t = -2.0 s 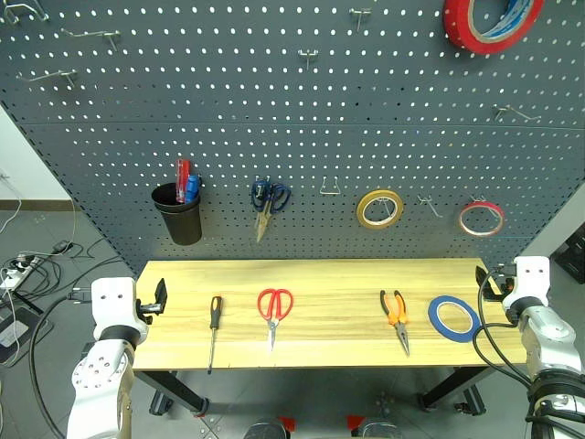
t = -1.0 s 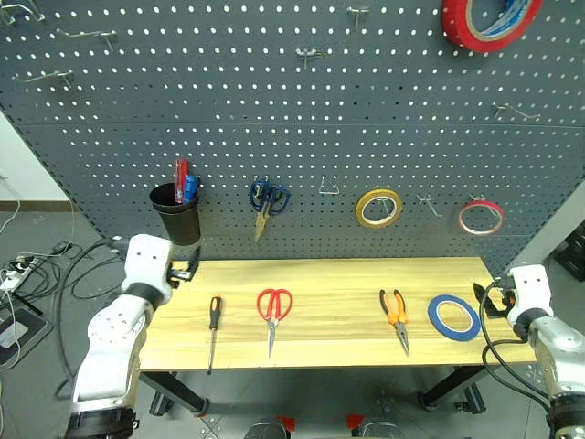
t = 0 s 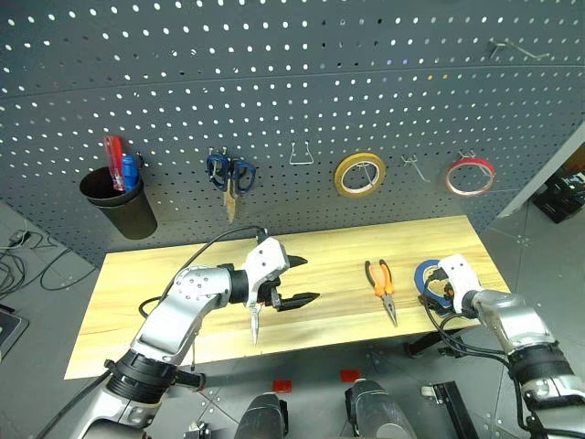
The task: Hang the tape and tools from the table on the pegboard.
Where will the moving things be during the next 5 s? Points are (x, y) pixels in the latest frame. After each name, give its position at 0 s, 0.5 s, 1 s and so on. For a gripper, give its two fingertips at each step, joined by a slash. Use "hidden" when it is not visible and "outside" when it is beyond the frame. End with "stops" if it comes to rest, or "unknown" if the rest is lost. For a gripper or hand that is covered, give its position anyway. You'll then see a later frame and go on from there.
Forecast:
blue tape roll: (439, 283) (442, 284) (467, 234) (435, 175) (416, 181) (421, 180) (417, 181) (419, 181) (416, 180) (414, 179) (411, 178)
orange-handled pliers: (382, 287) (382, 287) (381, 285) (383, 285) (383, 285) (381, 285) (378, 284) (378, 282) (343, 214) (307, 147) (284, 83)
left gripper: (308, 262)/(321, 294) (320, 264)/(331, 299) (324, 238)/(339, 272) (330, 225)/(347, 259) (316, 236)/(331, 269) (276, 267)/(286, 299) (273, 265)/(283, 297) (275, 264)/(286, 295) (261, 246)/(278, 274) (246, 228)/(270, 253) (235, 212)/(263, 235)
right gripper: (420, 296)/(452, 284) (433, 298)/(442, 292) (449, 256)/(455, 252) (420, 198)/(432, 193) (389, 218)/(417, 208) (354, 286)/(390, 278) (366, 284)/(395, 281) (374, 286)/(385, 284) (337, 222)/(350, 218) (301, 157)/(315, 152) (276, 95)/(292, 92)

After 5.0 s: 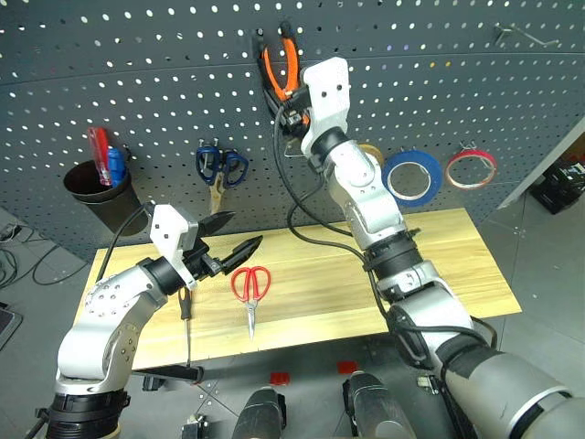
blue tape roll: (411, 178) (420, 178) (424, 178) (425, 176) (427, 176) (429, 176) (431, 177) (426, 177) (432, 180) (439, 179) (448, 177)
orange-handled pliers: (284, 83) (293, 100) (305, 135) (308, 134) (308, 130) (311, 131) (315, 132) (313, 131) (319, 133) (322, 130) (326, 123)
red-handled scissors: (251, 295) (254, 294) (256, 293) (257, 292) (256, 291) (259, 291) (263, 291) (263, 291) (267, 289) (257, 277) (243, 256)
orange and black screwdriver: (186, 320) (190, 318) (192, 316) (194, 315) (191, 314) (193, 313) (196, 312) (195, 312) (200, 311) (200, 309) (198, 305)
left gripper: (235, 212)/(263, 235) (234, 214)/(262, 236) (230, 219)/(260, 239) (222, 257)/(256, 268) (238, 305)/(268, 306) (248, 305)/(268, 306) (255, 302)/(266, 303) (256, 305)/(265, 307) (259, 299)/(267, 301) (247, 287)/(253, 289) (229, 268)/(234, 271)
right gripper: (276, 95)/(292, 92) (285, 115)/(300, 112) (294, 163)/(314, 157) (288, 237)/(322, 218) (288, 316)/(307, 281) (290, 319)/(310, 286) (292, 321)/(311, 290) (299, 324)/(318, 293) (297, 321)/(317, 291) (294, 312)/(312, 275) (290, 295)/(307, 248)

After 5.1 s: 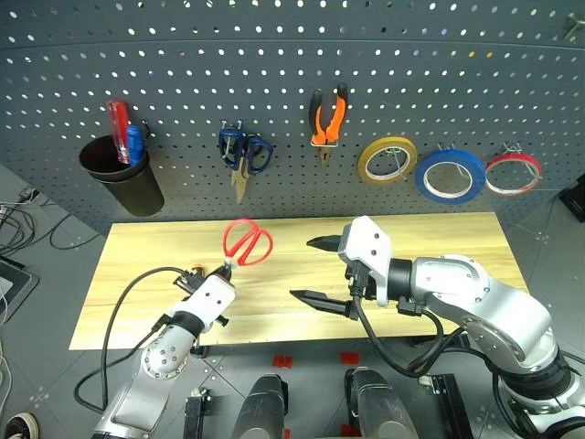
blue tape roll: (450, 177) (443, 175) (441, 174) (439, 173) (435, 171) (438, 168) (440, 161) (437, 165) (440, 174) (432, 180) hidden
orange-handled pliers: (326, 122) (323, 122) (320, 122) (318, 122) (315, 120) (316, 116) (314, 107) (314, 112) (325, 123) (318, 133) (314, 136)
red-handled scissors: (240, 252) (243, 220) (241, 198) (239, 177) (231, 169) (233, 163) (227, 159) (228, 163) (243, 167) (241, 174) (238, 177)
orange and black screwdriver: (197, 305) (196, 306) (197, 306) (197, 306) (195, 306) (193, 303) (188, 300) (182, 292) (155, 196) (97, 79) (105, 132)
left gripper: (225, 264)/(230, 267) (227, 234)/(233, 237) (226, 214)/(233, 217) (226, 195)/(232, 197) (205, 228)/(232, 237) (172, 287)/(202, 288) (181, 280)/(196, 280) (173, 273)/(187, 273) (147, 181)/(166, 182) (79, 63)/(107, 63) (64, 85)/(109, 91)
right gripper: (290, 292)/(306, 242) (287, 270)/(307, 223) (291, 240)/(315, 194) (294, 210)/(322, 165) (291, 239)/(318, 195) (277, 289)/(301, 250) (265, 291)/(289, 250) (274, 265)/(296, 225) (279, 230)/(300, 184) (283, 193)/(310, 152) (277, 171)/(308, 133)

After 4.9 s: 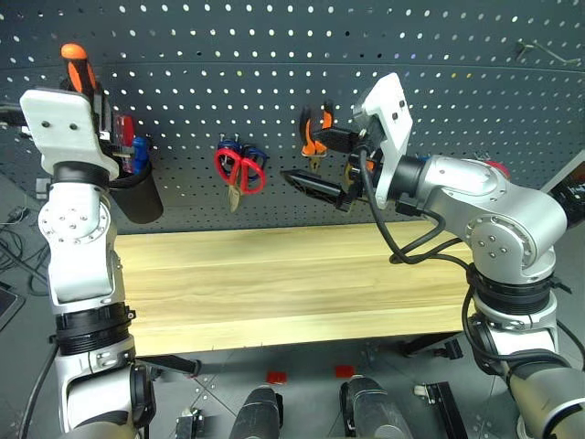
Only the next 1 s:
orange-handled pliers: (316, 136) (315, 149) (315, 166)
red-handled scissors: (239, 177) (241, 187) (246, 199)
orange and black screwdriver: (92, 104) (131, 154) (163, 183)
left gripper: (73, 85)/(99, 84) (103, 141)/(151, 144) (153, 211)/(203, 210)
right gripper: (279, 172)/(309, 134) (303, 191)/(336, 158) (335, 215)/(370, 189)

